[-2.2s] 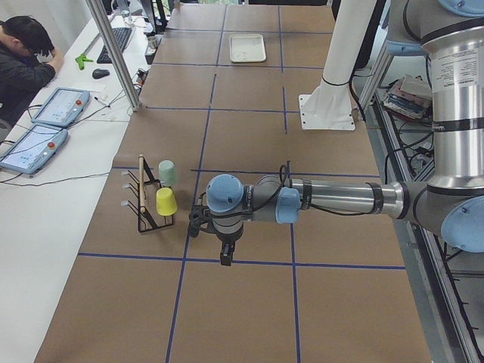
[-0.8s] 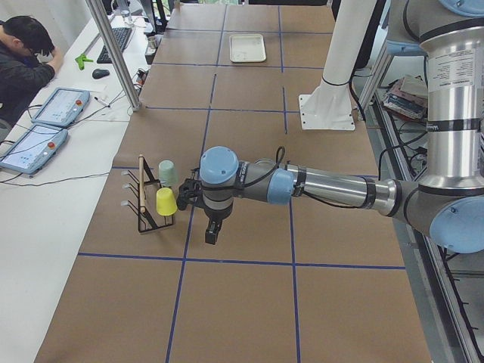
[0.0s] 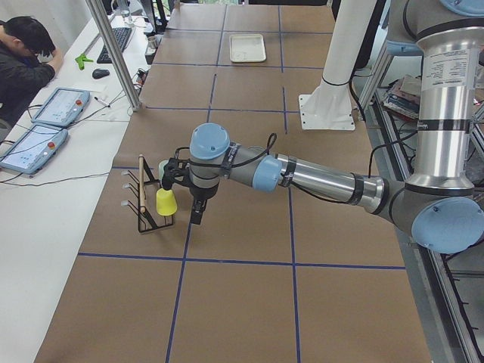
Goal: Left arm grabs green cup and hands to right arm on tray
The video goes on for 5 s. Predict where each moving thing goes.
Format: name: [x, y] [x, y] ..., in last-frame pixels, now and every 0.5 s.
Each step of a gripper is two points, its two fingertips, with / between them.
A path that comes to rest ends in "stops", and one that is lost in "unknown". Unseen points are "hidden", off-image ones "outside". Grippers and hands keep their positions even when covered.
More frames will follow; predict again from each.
robot's left gripper: [197, 220]/[204, 195] [188, 206]/[194, 181] [181, 186]/[187, 162] [173, 171]/[176, 152] [171, 162]/[172, 146] [165, 158]/[164, 142] [162, 170]/[161, 153] [164, 175]/[163, 159] [166, 178]/[166, 162] stops

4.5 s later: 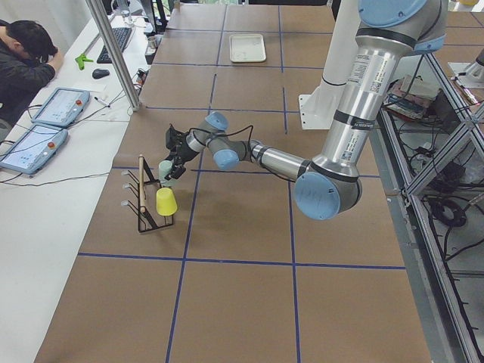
pale green cup: [168, 173] [168, 173] [168, 173] [168, 173] [168, 173] [164, 171] [160, 165] [156, 155] [158, 146] hidden hidden
robot's left gripper: [167, 179]/[167, 163] [166, 178]/[166, 163] [165, 177]/[166, 162] [164, 178]/[165, 163] [163, 178]/[164, 164] [160, 175]/[161, 164] [154, 168]/[155, 157] [149, 160]/[151, 148] [152, 151]/[152, 138] [168, 136]/[166, 122] [192, 107]/[187, 92]
robot's right gripper: [244, 3]/outside [244, 3]/outside [244, 3]/outside [244, 3]/outside [244, 3]/outside [244, 3]/outside [244, 3]/outside [244, 2]/outside [241, 0]/outside [232, 6]/[232, 3] [227, 17]/[227, 18]

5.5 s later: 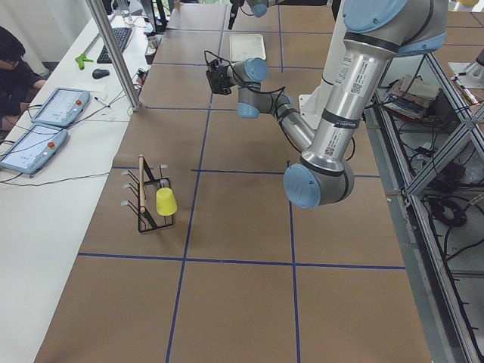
robot's left gripper: [213, 87]/[209, 73] [233, 72]/[230, 58] [239, 70]/[237, 57] [242, 69]/[240, 56] stops
robot's right gripper: [231, 23]/[230, 29] [244, 28]/[242, 41] [253, 29]/[253, 46] [252, 32]/[252, 50] [246, 37]/[248, 54] [244, 38]/[246, 55] [242, 41]/[244, 57] [242, 44]/[243, 57] [243, 49]/[244, 57] [244, 52]/[244, 57] [244, 52]/[245, 58]

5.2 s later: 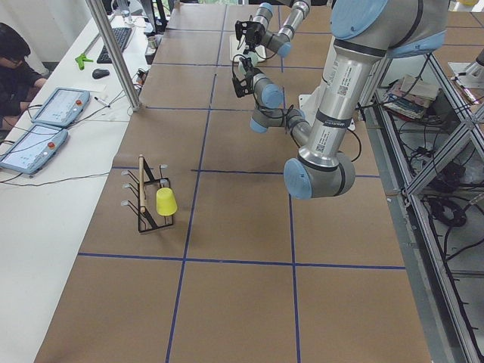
pale green cup: [249, 61] [249, 61] [249, 61] [248, 62] [247, 62] [242, 61] [226, 55] [225, 41] [228, 26] [232, 23] [237, 29]
robot's left gripper: [244, 72]/[242, 59] [245, 72]/[242, 59] [245, 74]/[240, 56] [243, 74]/[238, 56] [234, 76]/[229, 58] [213, 93]/[207, 74] [200, 123]/[196, 103] [197, 162]/[199, 142] [203, 213]/[212, 192] [211, 241]/[221, 216] [213, 240]/[222, 215]
robot's right gripper: [245, 53]/[245, 58] [245, 56]/[246, 59] [247, 57]/[247, 57] [249, 55]/[249, 56] [251, 55]/[251, 56] [240, 58]/[240, 58] [223, 55]/[224, 56] [226, 39]/[226, 39] [229, 26]/[229, 26] [235, 21]/[235, 21] [236, 30]/[236, 30]

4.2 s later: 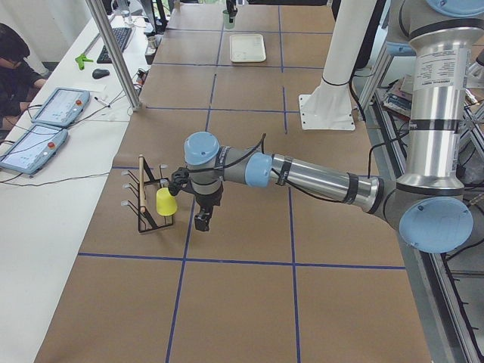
pale green cup: [229, 20] [234, 25] [239, 31] [244, 37] [247, 42] stops
robot's left gripper: [206, 228]/[217, 206] [212, 243]/[222, 218] [214, 240]/[223, 215] [214, 240]/[222, 214] [214, 240]/[223, 215] [214, 240]/[223, 215] [214, 241]/[223, 215] [217, 245]/[225, 219] [222, 253]/[229, 227] [233, 263]/[238, 236] [238, 270]/[243, 243]
robot's right gripper: [232, 23]/[232, 23] [235, 24]/[235, 23] [238, 35]/[238, 35] [246, 40]/[246, 40] [248, 44]/[248, 43] [248, 45]/[247, 40] [246, 31]/[243, 24] [249, 9]/[246, 2] [260, 4]/outside stops

